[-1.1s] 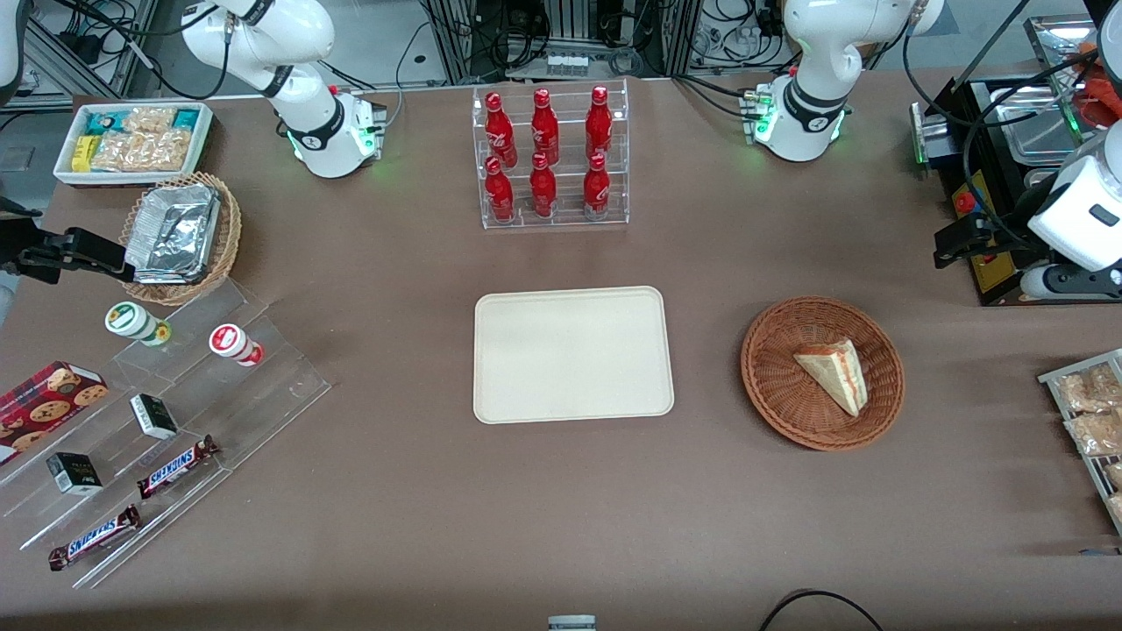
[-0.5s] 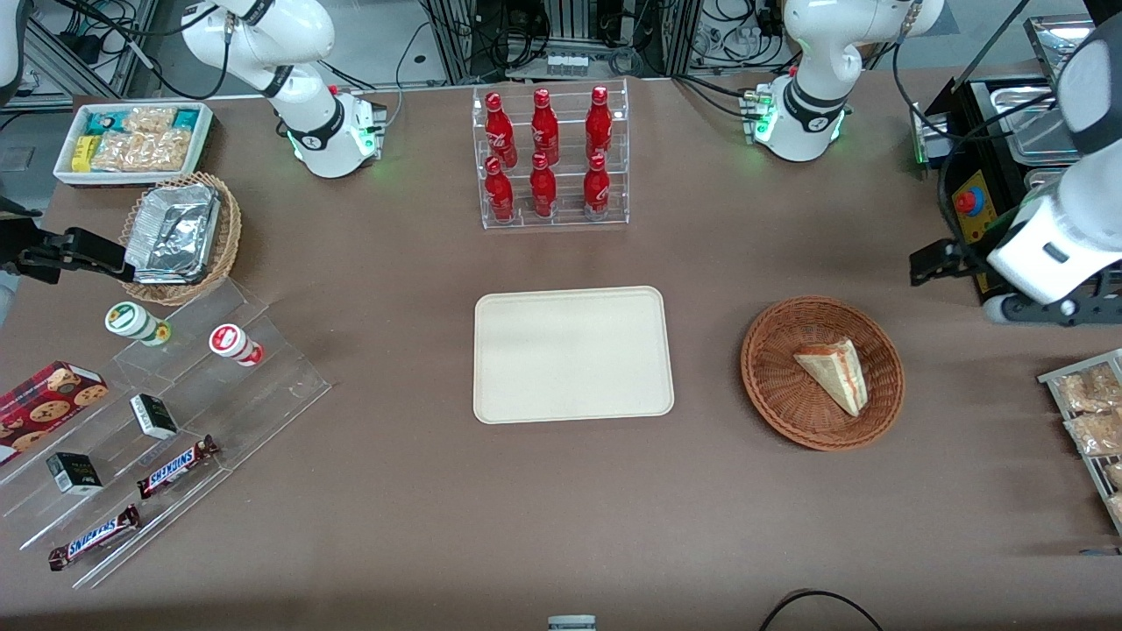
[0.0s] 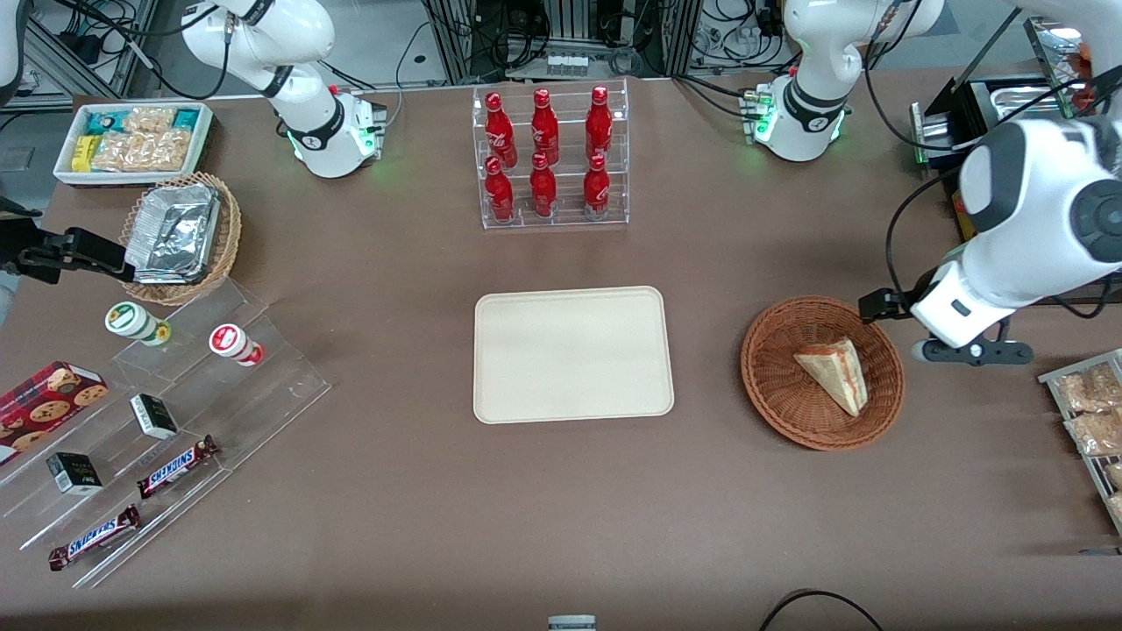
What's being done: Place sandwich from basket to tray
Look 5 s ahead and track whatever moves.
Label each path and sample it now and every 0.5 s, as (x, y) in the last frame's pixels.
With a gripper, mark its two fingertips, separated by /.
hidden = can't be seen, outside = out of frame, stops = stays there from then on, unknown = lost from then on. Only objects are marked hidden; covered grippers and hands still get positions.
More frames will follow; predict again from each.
triangular sandwich: (836, 373) (836, 373) (836, 373) (836, 373) (836, 373) (839, 374) (843, 374) (847, 375) (788, 374) (708, 373) (627, 372)
gripper: (867, 318)/(926, 320) (846, 339)/(900, 337) (844, 357)/(885, 331) (839, 365)/(867, 329) (832, 367)/(860, 332) (825, 375)/(852, 341) (828, 370)/(844, 349) (844, 364)/(852, 355) (799, 360)/(806, 356) (710, 358)/(718, 355) (621, 355)/(629, 353)

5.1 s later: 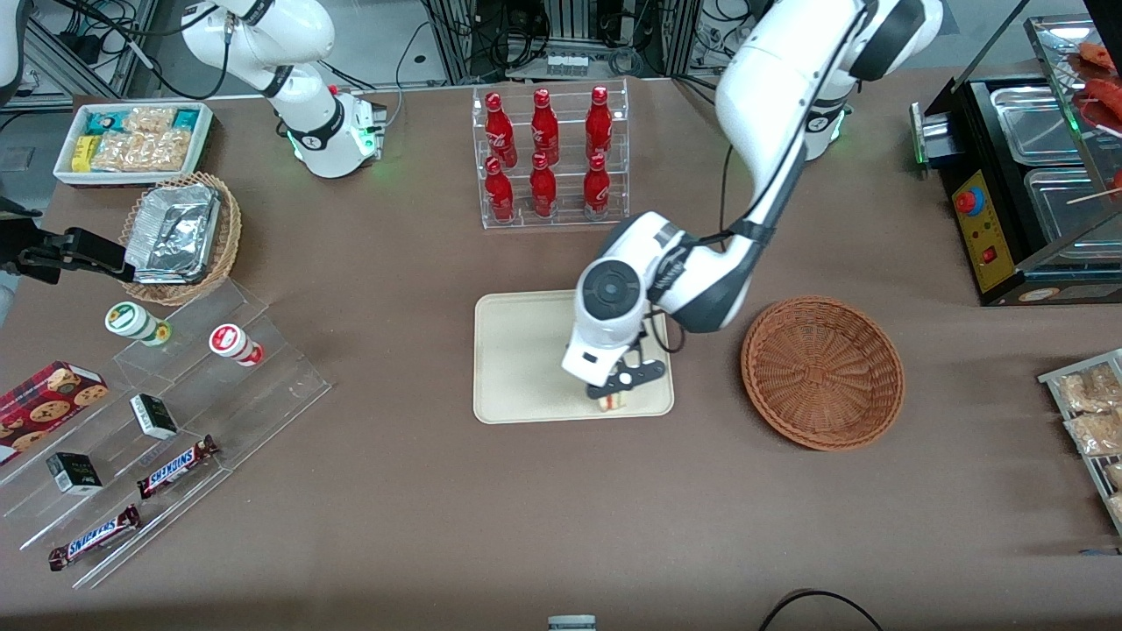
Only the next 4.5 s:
triangular sandwich: (608, 372) (580, 363) (572, 360) stops
gripper: (603, 353)/(611, 351) (569, 345)/(576, 342) (565, 341)/(572, 338) (562, 342)/(575, 336) (542, 351)/(586, 332) (556, 351)/(605, 330) (640, 355)/(692, 331) (752, 340)/(810, 326) (831, 295)/(896, 300) (897, 255)/(965, 267)

